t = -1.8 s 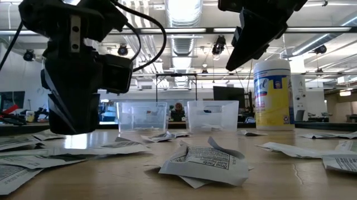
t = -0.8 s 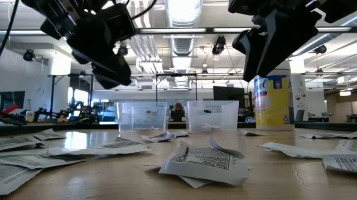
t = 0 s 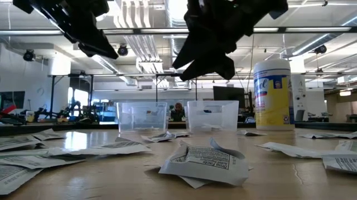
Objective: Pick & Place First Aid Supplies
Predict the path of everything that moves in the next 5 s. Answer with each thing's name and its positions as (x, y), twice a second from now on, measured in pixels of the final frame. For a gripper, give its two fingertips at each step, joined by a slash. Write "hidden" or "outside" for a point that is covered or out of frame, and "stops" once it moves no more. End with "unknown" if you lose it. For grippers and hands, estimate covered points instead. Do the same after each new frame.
small crumpled wipe packet: (159, 137) (159, 137) (159, 137) (159, 137) (159, 137) (160, 136) (162, 130) (159, 85) (187, 58) (203, 65) (210, 85)
robot's left gripper: (115, 56)/(112, 52) (105, 77)/(103, 73) (110, 69)/(110, 65) (109, 72)/(109, 68) (109, 72)/(110, 68) (107, 76)/(108, 73) (107, 77)/(108, 73) (106, 77)/(107, 74) (105, 81)/(106, 78) stops
robot's right gripper: (173, 68)/(180, 78) (174, 87)/(182, 93) (165, 120)/(176, 124) (164, 126)/(174, 129) (167, 130)/(176, 132) (173, 137)/(177, 138) (175, 137)/(175, 137) (172, 88)/(172, 88) (198, 52)/(198, 52) (214, 65)/(214, 65) (215, 87)/(216, 87)

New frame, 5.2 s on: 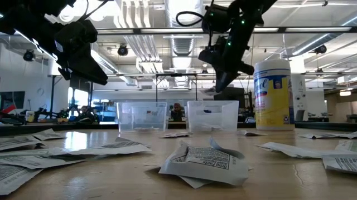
small crumpled wipe packet: (212, 91) (220, 104) (216, 113) (216, 127) stops
robot's left gripper: (105, 81)/(106, 78) (103, 83)/(105, 80) (105, 81)/(106, 78) (106, 80)/(108, 76) (101, 77)/(100, 73) (99, 51)/(95, 44) (106, 55)/(102, 45) (85, 91)/(80, 64) (88, 131)/(89, 109) (86, 161)/(84, 148) (79, 190)/(77, 192)
robot's right gripper: (218, 92)/(218, 92) (227, 105)/(227, 105) (225, 105)/(226, 105) (217, 93)/(222, 94) (218, 66)/(221, 68) (222, 59)/(223, 61) (221, 57)/(223, 60) (222, 59)/(224, 61) stops

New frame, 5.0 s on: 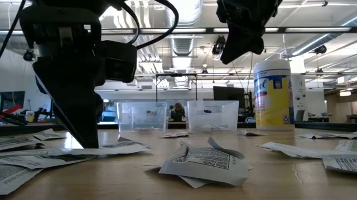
long white wrapped bandage: (98, 150) (95, 151) (90, 149) (88, 148) (80, 149) (84, 144) (80, 144) stops
flat printed wipe packet: (42, 161) (42, 161) (47, 156) (48, 159) (58, 154) (62, 157) stops
robot's left gripper: (79, 190)/(77, 192) (83, 185)/(81, 191) (96, 148)/(93, 147) (100, 140)/(92, 137) (95, 146)/(88, 148) (99, 138)/(95, 142) (100, 120)/(96, 122) (111, 116)/(107, 117) (117, 119)/(106, 113) (119, 131)/(107, 127) (117, 138)/(106, 134)

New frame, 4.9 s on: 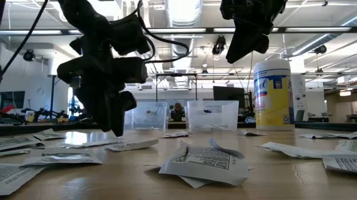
long white wrapped bandage: (80, 144) (80, 144) (80, 144) (80, 144) (78, 145) (72, 144) (65, 138) (57, 127) (65, 126) (69, 126) (70, 126)
robot's left gripper: (118, 135)/(107, 130) (113, 143)/(101, 138) (108, 144)/(96, 138) (105, 144)/(94, 137) (103, 143)/(98, 140) (92, 141)/(92, 140) (96, 117)/(96, 117) (85, 99)/(85, 99) (86, 98)/(86, 98) (97, 99)/(97, 99) (96, 99)/(96, 99)
robot's right gripper: (228, 60)/(229, 62) (228, 60)/(229, 62) (228, 60)/(229, 62) (228, 60)/(229, 62) (228, 60)/(229, 62) (228, 60)/(229, 62) (229, 59)/(230, 61) (234, 56)/(234, 59) (228, 42)/(227, 46) (201, 50)/(200, 57) (147, 71)/(152, 82)

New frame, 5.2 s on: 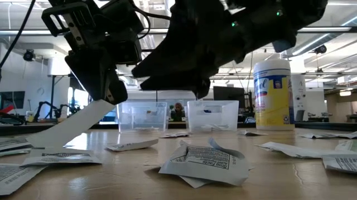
long white wrapped bandage: (71, 126) (73, 126) (75, 127) (80, 129) (87, 133) (105, 122) (137, 86) (172, 49) (171, 35) (169, 31) (168, 33)
robot's left gripper: (98, 99)/(98, 99) (99, 99)/(99, 99) (104, 99)/(104, 99) (109, 101)/(109, 101) (110, 102)/(109, 100) (104, 96)/(96, 82) (124, 69)/(116, 58) (158, 52)/(154, 45) (165, 45)/(162, 37) (163, 38)/(162, 37) (162, 38)/(162, 38)
robot's right gripper: (133, 77)/(140, 88) (108, 95)/(119, 104) (108, 104)/(119, 113) (109, 105)/(112, 108) (117, 118)/(117, 118) (124, 105)/(124, 105) (154, 66)/(154, 66) (186, 35)/(186, 35) (186, 24)/(186, 24) (185, 21)/(185, 21) (186, 27)/(187, 29)

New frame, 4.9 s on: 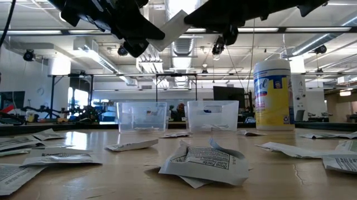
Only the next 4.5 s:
long white wrapped bandage: (169, 31) (165, 42) (156, 58) (148, 75) (142, 86) (142, 115) (142, 128) stops
robot's left gripper: (163, 38)/(163, 38) (157, 48)/(157, 48) (153, 59)/(153, 59) (144, 80)/(144, 80) (137, 90)/(137, 90) (136, 90)/(138, 89) (142, 82)/(145, 78) (150, 63)/(149, 58) (141, 55)/(138, 50) (127, 66)/(124, 61)
robot's right gripper: (185, 23)/(185, 24) (201, 17)/(202, 26) (219, 13)/(219, 23) (221, 17)/(221, 25) (219, 15)/(219, 21) (219, 16)/(219, 21) (223, 12)/(222, 17) outside (266, 22)/(262, 25) (285, 66)/(281, 66)

